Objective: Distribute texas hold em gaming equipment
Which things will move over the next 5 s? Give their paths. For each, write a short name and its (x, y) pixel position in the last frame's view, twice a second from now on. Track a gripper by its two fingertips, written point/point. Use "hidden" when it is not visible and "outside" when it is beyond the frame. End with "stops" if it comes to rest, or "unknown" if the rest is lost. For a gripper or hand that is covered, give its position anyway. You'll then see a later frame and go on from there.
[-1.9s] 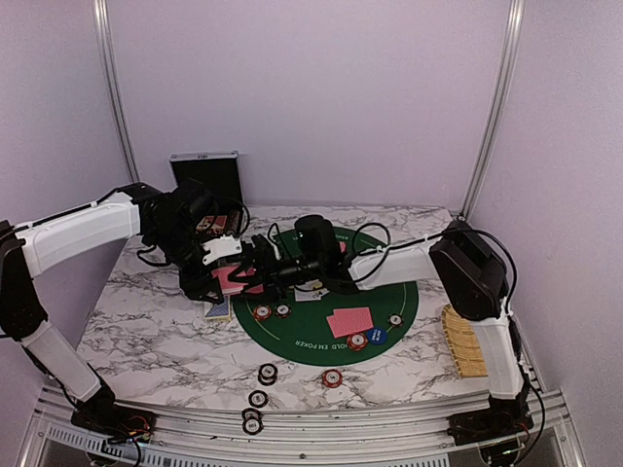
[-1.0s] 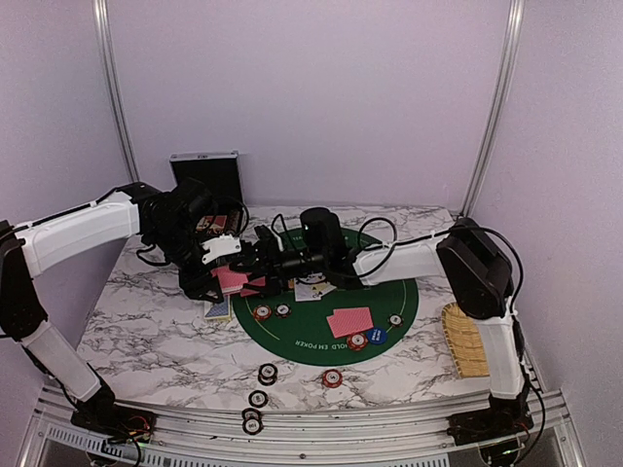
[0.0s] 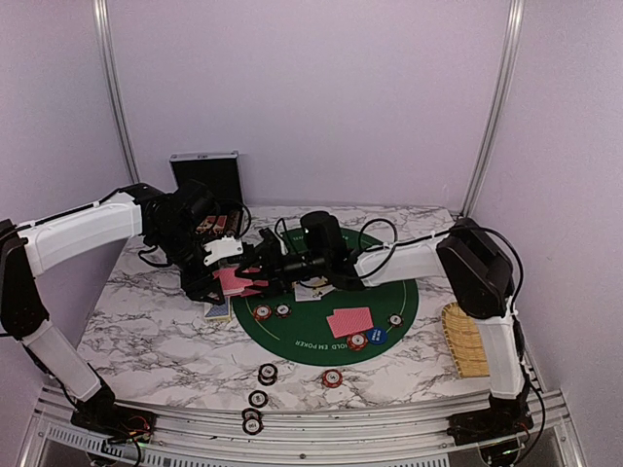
red-backed playing card: (232, 278) (234, 277) (235, 276) (250, 265) (269, 251) (316, 243) (329, 285) stops
robot's right gripper: (238, 274)/(245, 284) (245, 274)/(248, 280) (248, 276)/(249, 279) (251, 279)/(251, 279) (289, 251)/(290, 251) (335, 232)/(335, 232) (337, 278)/(337, 278) (323, 296)/(332, 287) (282, 264)/(305, 269) (249, 277)/(265, 294) (224, 278)/(238, 297)

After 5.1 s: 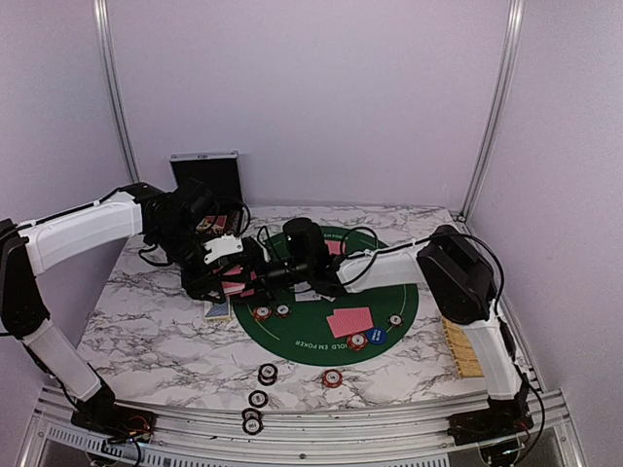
deck of red-backed cards: (230, 280) (230, 281) (231, 281) (230, 282) (230, 282) (229, 282) (228, 281) (228, 281) (228, 281) (225, 282) (195, 299)
red-backed playing card: (230, 277) (231, 278) (232, 278) (234, 279) (236, 279) (257, 270) (290, 259) (318, 261) (337, 268) (339, 287) (339, 292)
robot's left gripper: (219, 279)/(223, 301) (219, 280)/(224, 301) (220, 280)/(224, 302) (219, 281)/(224, 302) (219, 281)/(223, 303) (221, 280)/(225, 302) (216, 280)/(220, 302) (216, 280)/(220, 302) (216, 281)/(220, 302) (215, 281)/(219, 303) (179, 299)/(187, 318)
robot's right gripper: (217, 278)/(231, 298) (217, 280)/(230, 297) (234, 275)/(244, 288) (241, 276)/(248, 284) (249, 279)/(250, 281) (256, 275)/(256, 275) (310, 243)/(310, 243) (330, 256)/(330, 256) (354, 264)/(354, 264) (355, 282)/(359, 284) (361, 264)/(381, 273)

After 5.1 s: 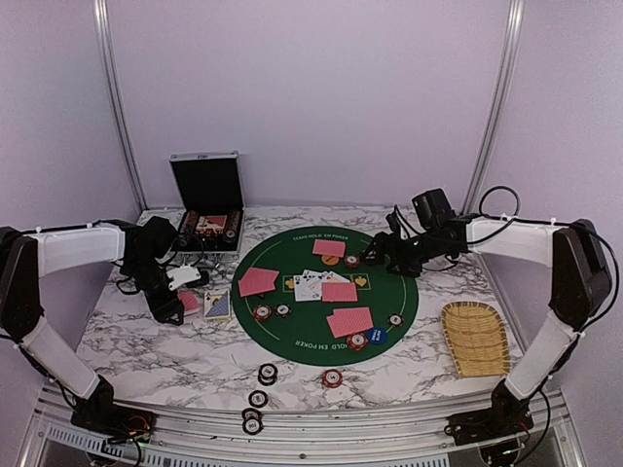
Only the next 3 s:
deck of red-backed cards: (187, 304) (188, 308) (180, 314) stops
robot's left gripper: (173, 304)/(181, 323) (174, 310)/(183, 327) (172, 301)/(186, 328) (157, 244)/(182, 261) (149, 251)/(177, 258) (137, 263)/(167, 267) (131, 254)/(162, 257)
robot's right gripper: (361, 259)/(387, 270) (370, 265)/(398, 275) (377, 258)/(406, 267) (443, 230)/(480, 238) (472, 264)/(507, 272) (462, 258)/(497, 263) (465, 252)/(499, 258)

